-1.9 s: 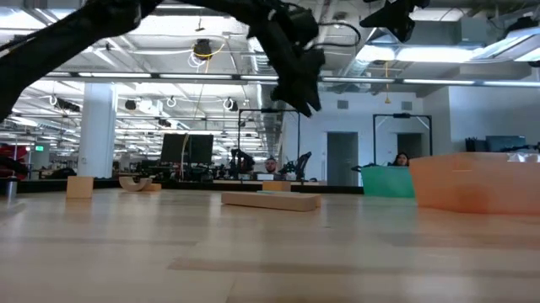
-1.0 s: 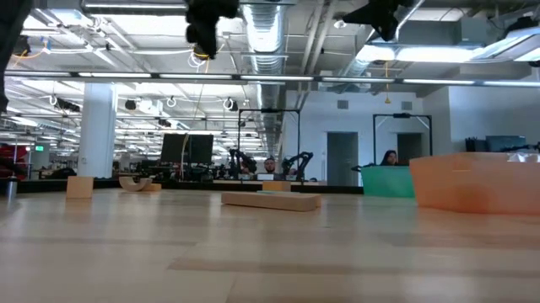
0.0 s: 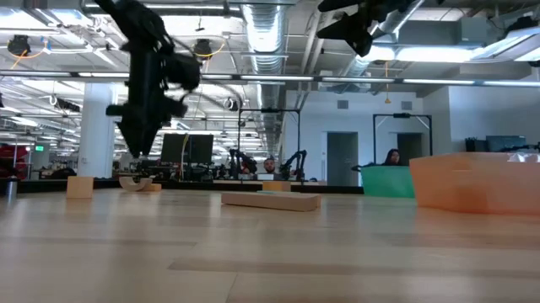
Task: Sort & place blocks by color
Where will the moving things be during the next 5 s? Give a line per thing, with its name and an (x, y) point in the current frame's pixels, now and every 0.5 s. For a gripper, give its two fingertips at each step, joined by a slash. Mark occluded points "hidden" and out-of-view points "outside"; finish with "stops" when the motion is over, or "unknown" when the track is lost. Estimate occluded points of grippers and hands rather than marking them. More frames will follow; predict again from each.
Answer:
peach arch block: (135, 183) (135, 183) (135, 183) (136, 175) (185, 136) (266, 81) (347, 25) hidden hidden hidden hidden
robot's left gripper: (144, 156)/(135, 158) (151, 172)/(139, 176) (150, 184)/(140, 189) (138, 185)/(134, 186) (231, 109)/(230, 99) (304, 50)/(297, 38) outside outside outside outside (508, 93)/outside
robot's right gripper: (323, 7)/(321, 34) (333, 16)/(330, 43) (343, 28)/(339, 53) (345, 31)/(341, 55) (344, 30)/(341, 55) (391, 18)/(391, 54) outside/(486, 7) outside outside outside outside

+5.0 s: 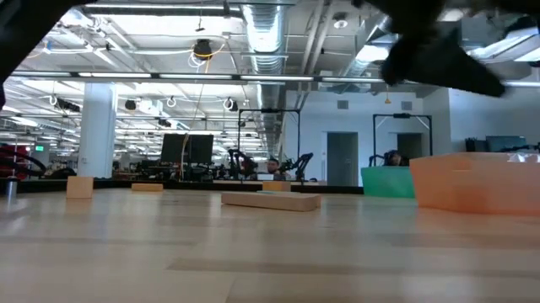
flat orange block: (297, 200) (297, 200) (297, 200) (297, 200) (329, 198) (451, 117) (476, 129) (451, 156) hidden hidden hidden
robot's left gripper: (508, 93)/outside (316, 132)/(319, 132) (305, 177)/(292, 177) (309, 202)/(301, 209) (308, 208)/(307, 209) (462, 93)/(471, 83) (486, 127)/(497, 118) (446, 153)/(472, 146) (401, 145)/(428, 140) (304, 160)/(302, 159) (289, 199)/(278, 197)
robot's right gripper: outside outside outside outside/(480, 10) outside/(486, 7) outside outside outside outside outside outside

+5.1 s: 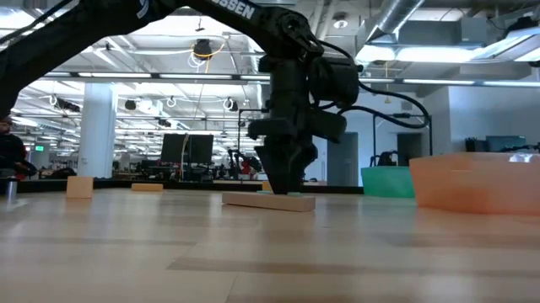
flat green block: (278, 196) (278, 196) (336, 164) (376, 126) (376, 135) hidden hidden hidden hidden hidden hidden
robot's left gripper: (290, 204)/(279, 204) (285, 208)/(281, 209) (347, 166)/(349, 165) (385, 102)/(391, 98) (378, 136)/(383, 131) (375, 149)/(386, 139) (390, 132)/(399, 116) (322, 145)/(331, 142) (275, 168)/(287, 168) (277, 181)/(288, 183) (279, 181)/(286, 182)

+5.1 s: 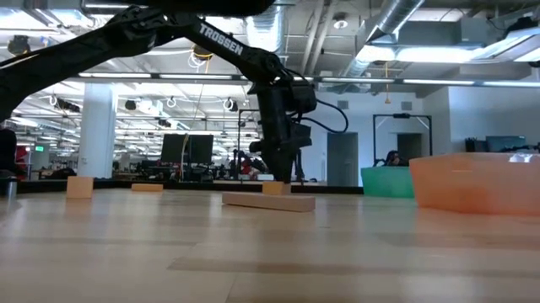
small peach block: (282, 189) (281, 189) (269, 172) (283, 77) (294, 1) hidden hidden hidden hidden hidden hidden
orange cube: (272, 189) (269, 189) (260, 189) stops
robot's left gripper: (279, 183)/(286, 184) (277, 189)/(281, 190) (271, 169)/(271, 169) (294, 50)/(294, 49) outside outside outside outside (269, 70)/(269, 53) stops

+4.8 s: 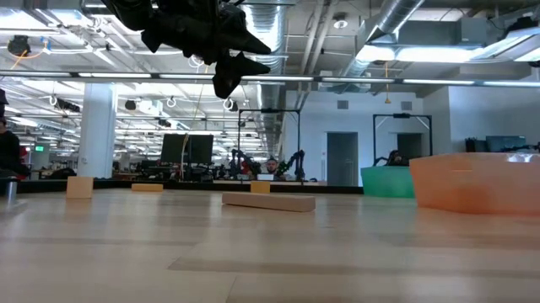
orange cube: (260, 189) (260, 189) (260, 189) (260, 189) (259, 189) (257, 188) (320, 139) (426, 110) (478, 121) hidden hidden
translucent orange bin: (481, 183) (481, 183) (481, 183) (481, 183) (481, 183) (481, 183) (481, 183) (481, 183) (481, 183) (481, 183) (424, 182)
robot's left gripper: (270, 70)/(270, 55) (269, 71)/(270, 55) (250, 123)/(257, 115) (260, 161)/(276, 157) (246, 193)/(266, 190) (251, 194)/(261, 194) (321, 149)/(327, 142) (434, 114)/(440, 106) (488, 125)/(497, 118) (484, 138)/(513, 120) (367, 169)/(383, 157)
robot's right gripper: outside outside outside outside outside outside outside outside outside outside outside/(521, 37)

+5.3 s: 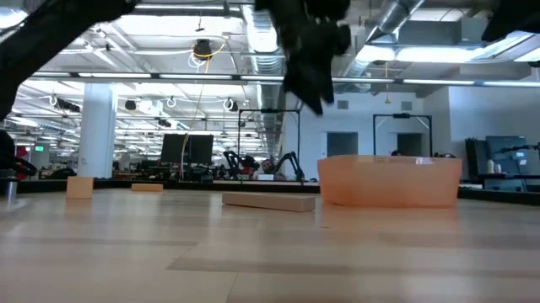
flat orange block: (147, 187) (147, 187) (147, 187) (147, 187) (147, 187) (147, 187) (147, 187) (147, 187) (147, 187) (151, 185) (168, 178)
translucent orange bin: (390, 181) (390, 181) (390, 181) (405, 181) (437, 182) (474, 183) stops
robot's left gripper: (320, 117)/(329, 107) (253, 95)/(261, 87) (202, 94)/(204, 92) (202, 83)/(202, 83) (202, 83)/(202, 83) (205, 80)/(205, 80) (177, 114)/(177, 114) (157, 157)/(156, 159) (152, 175)/(145, 178) (145, 193)/(140, 194) (183, 172)/(183, 167)
robot's right gripper: outside/(488, 42) (419, 70)/(434, 83) (419, 133)/(420, 133) (448, 171)/(448, 170) (535, 175)/(535, 175) outside (500, 118)/(500, 118) (450, 66)/(451, 68) (478, 54)/(478, 59) (492, 47)/(492, 52) (491, 48)/(491, 54)

